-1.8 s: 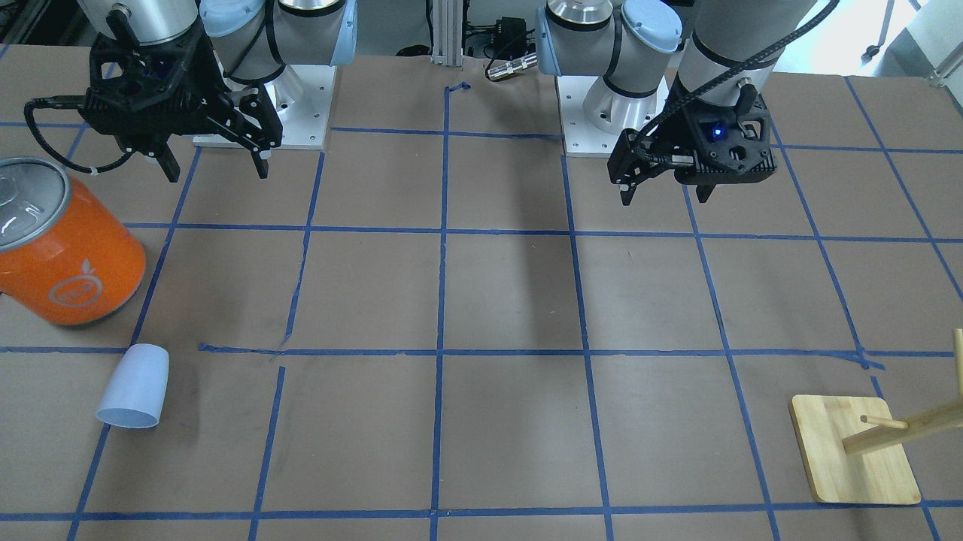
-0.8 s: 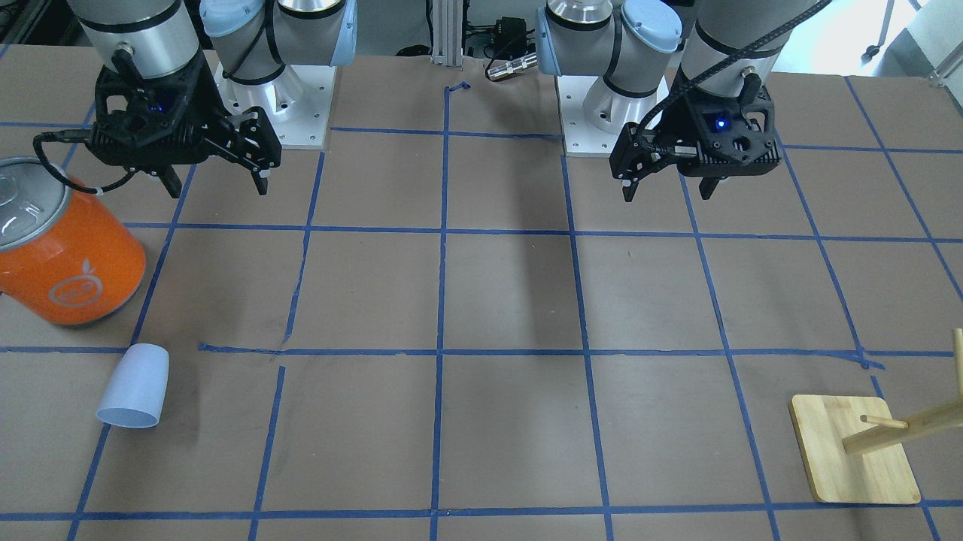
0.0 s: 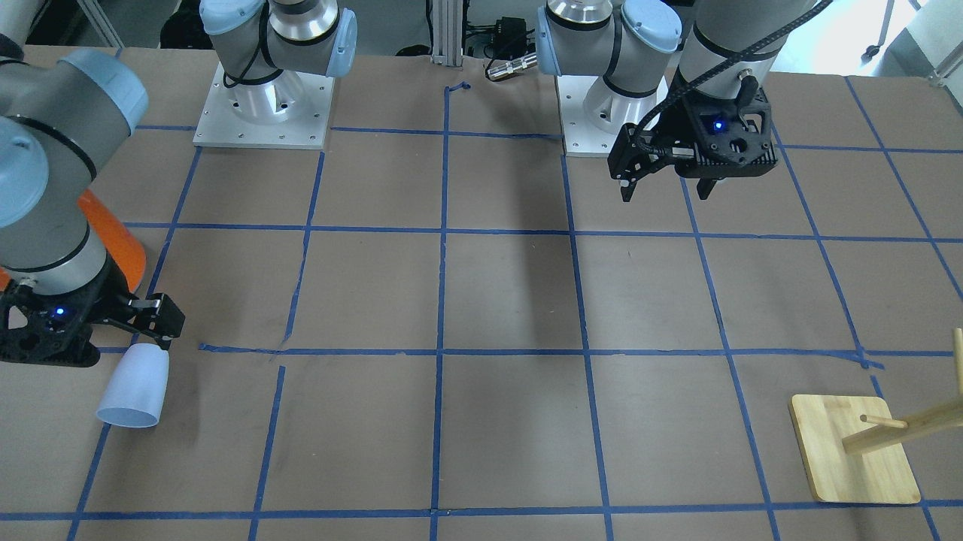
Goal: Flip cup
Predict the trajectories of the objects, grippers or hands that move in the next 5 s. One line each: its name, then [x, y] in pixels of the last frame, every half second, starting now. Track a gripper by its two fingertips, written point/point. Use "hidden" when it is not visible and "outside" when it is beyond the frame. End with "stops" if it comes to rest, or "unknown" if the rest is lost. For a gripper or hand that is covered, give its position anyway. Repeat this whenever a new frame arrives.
light blue cup: [135, 386] [135, 386] [135, 386] [135, 386] [140, 386] [173, 381] [206, 376] [246, 369] [342, 349] [404, 340] [425, 345]
robot's left gripper: [697, 195]/[627, 198] [697, 195]/[627, 198] [697, 195]/[628, 198] [697, 195]/[628, 198] [694, 195]/[625, 198] [694, 195]/[625, 197] [701, 200]/[631, 202] [725, 203]/[652, 206] [748, 203]/[675, 208] stops
robot's right gripper: [167, 340]/[92, 335] [144, 376]/[74, 372] [158, 394]/[92, 391] [166, 405]/[102, 403] [166, 413]/[103, 412] [167, 410]/[113, 409] [187, 393]/[127, 398] [324, 368]/[266, 389] [415, 337]/[374, 369] [451, 338]/[428, 377] [471, 341]/[462, 382]

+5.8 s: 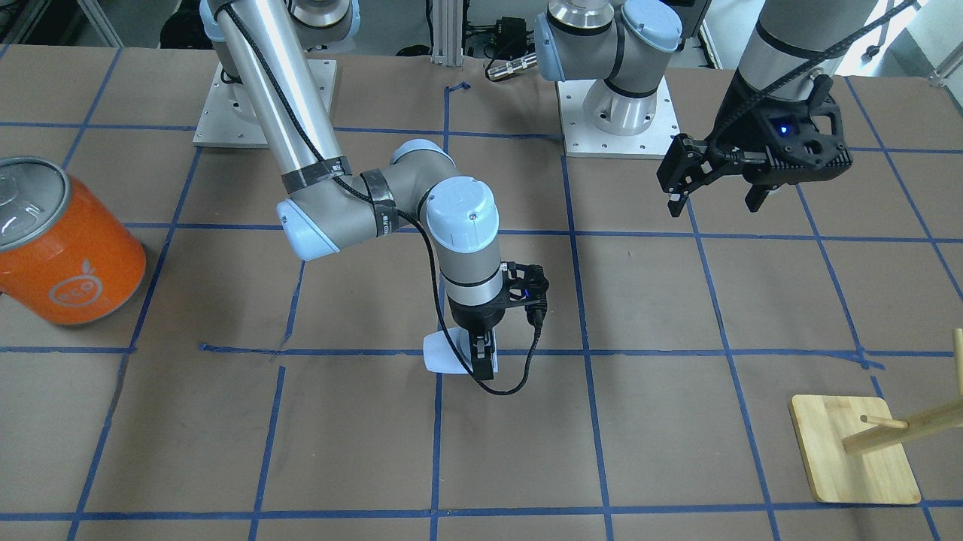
light blue cup: [459, 352] [462, 353] [465, 355] [467, 354] [468, 353] [468, 353] [468, 353] [468, 353] [468, 353] [474, 356] [488, 363]
robot's left gripper: [746, 207]/[675, 212] [746, 207]/[676, 213] [746, 207]/[676, 213] [745, 208]/[675, 214] [737, 215]/[668, 218] [666, 253]/[607, 248] [601, 307]/[550, 297] [547, 336]/[501, 328] [517, 349]/[473, 341] [495, 353]/[469, 350] [487, 370]/[482, 370]
robot's right gripper: [485, 333]/[486, 374] [486, 334]/[487, 374] [488, 331]/[489, 377] [491, 326]/[493, 372] [471, 313]/[462, 362] [420, 303]/[381, 351] [339, 240]/[269, 267] [258, 202]/[176, 211] [256, 157]/[171, 162] [269, 166]/[187, 173] [266, 178]/[185, 184]

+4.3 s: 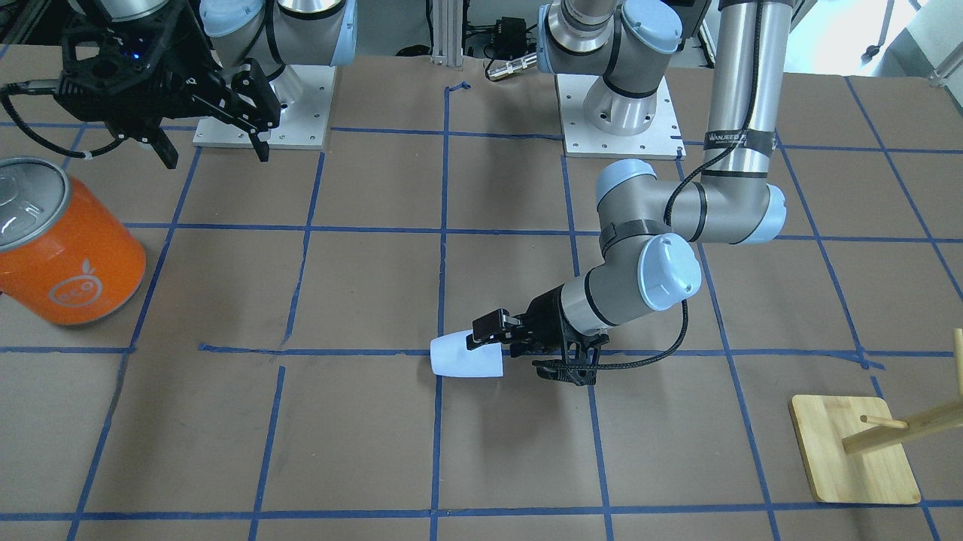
light blue cup: [468, 353] [481, 360] [507, 372] [541, 389] [621, 411] [700, 433] [694, 428] [691, 424] stops
robot's left gripper: [507, 352]/[466, 346] [488, 362]/[476, 362] [496, 376]/[493, 376] [559, 401]/[556, 401] [659, 422]/[655, 422] [680, 434]/[676, 434] [675, 432]/[671, 432] [694, 426]/[660, 426] [724, 367]/[656, 365] [734, 259]/[663, 262] [710, 178]/[640, 178]
robot's right gripper: [267, 160]/[184, 167] [264, 170]/[181, 176] [266, 193]/[186, 199] [252, 172]/[165, 178] [248, 168]/[160, 173] [247, 173]/[157, 178] [242, 177]/[154, 180] [230, 172]/[140, 173] stops

